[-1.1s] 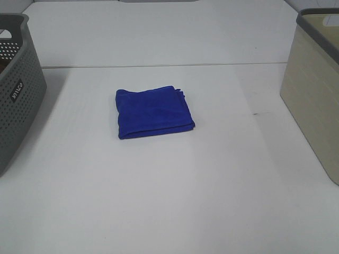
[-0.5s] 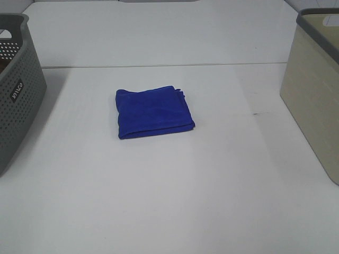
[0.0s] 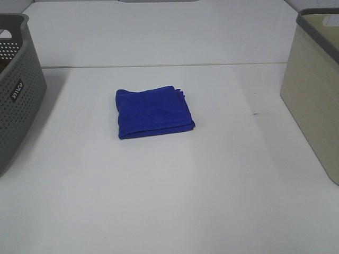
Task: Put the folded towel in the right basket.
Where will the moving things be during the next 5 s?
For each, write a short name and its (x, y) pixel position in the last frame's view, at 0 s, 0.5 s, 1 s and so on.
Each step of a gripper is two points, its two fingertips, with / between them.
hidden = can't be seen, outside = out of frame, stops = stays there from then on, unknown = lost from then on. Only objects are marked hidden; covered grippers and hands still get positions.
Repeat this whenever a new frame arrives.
black robot gripper: outside outside outside outside outside outside outside outside (184, 63)/(220, 78) (178, 91)/(211, 105) (176, 97)/(207, 111)

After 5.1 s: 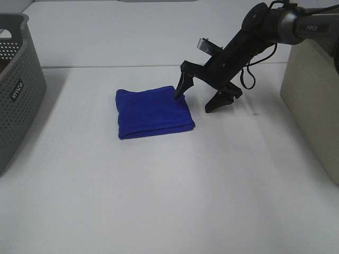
folded blue towel: (154, 112) (153, 112) (127, 108) (148, 91) (264, 23) hidden hidden hidden hidden hidden hidden
black robot gripper: (176, 98)/(207, 112) (154, 97)/(187, 110) (141, 103)/(147, 102) (142, 78)/(148, 77) outside outside outside outside outside outside outside

